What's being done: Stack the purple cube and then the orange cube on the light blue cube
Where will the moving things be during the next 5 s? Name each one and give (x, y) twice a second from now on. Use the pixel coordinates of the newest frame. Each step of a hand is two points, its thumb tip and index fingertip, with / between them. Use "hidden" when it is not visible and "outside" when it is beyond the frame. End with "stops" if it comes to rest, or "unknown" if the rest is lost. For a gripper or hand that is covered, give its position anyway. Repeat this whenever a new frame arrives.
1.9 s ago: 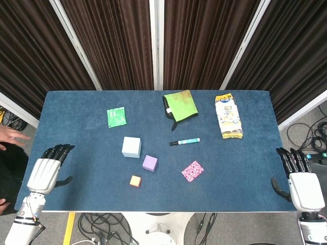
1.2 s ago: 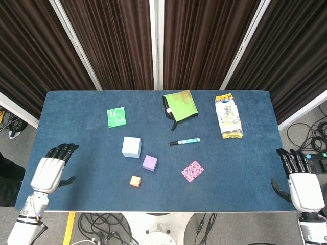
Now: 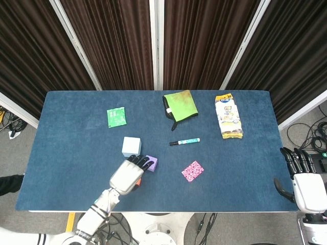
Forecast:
purple cube: (150, 163) (150, 163) hidden (150, 163) (150, 163) (152, 164) hidden hidden (136, 145) (135, 144) (132, 143)
left robot hand: (138, 186)/(154, 162) (150, 177)/(162, 160) (152, 174)/(165, 158) (151, 173)/(166, 156) (149, 171)/(165, 156) (150, 172)/(167, 158) (149, 162)/(164, 144) (141, 155)/(154, 135) (136, 152)/(149, 132) stops

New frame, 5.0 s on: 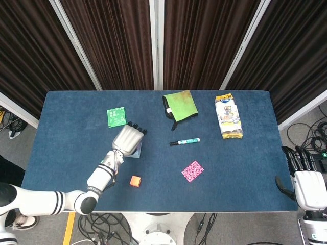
left robot hand: (136, 151)/(147, 132) (136, 151)/(147, 133) (134, 151)/(146, 133) (133, 152)/(145, 133) (131, 151)/(146, 125) (107, 143)/(120, 118) (91, 175)/(101, 157) (112, 193)/(123, 179) (123, 190)/(133, 176) (132, 187)/(141, 175) (133, 187)/(143, 175)

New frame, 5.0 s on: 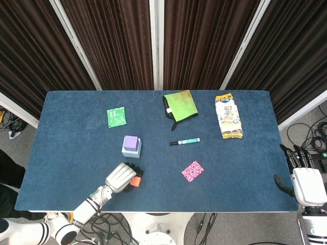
orange cube: (135, 181) (135, 181) (133, 180) (115, 171) (102, 148) (117, 143) (126, 142) (130, 142) stops
left robot hand: (133, 187)/(143, 175) (136, 187)/(145, 176) (135, 186)/(143, 174) (118, 177)/(125, 165) (106, 153)/(113, 141) (120, 148)/(129, 138) (129, 148)/(138, 137) (133, 148)/(142, 136) stops

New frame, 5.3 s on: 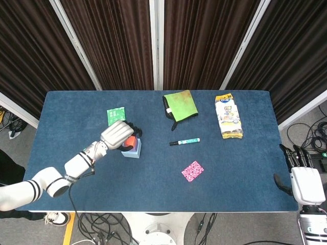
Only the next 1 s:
left robot hand: (133, 147)/(141, 135) (124, 149)/(141, 125) (82, 145)/(91, 116)

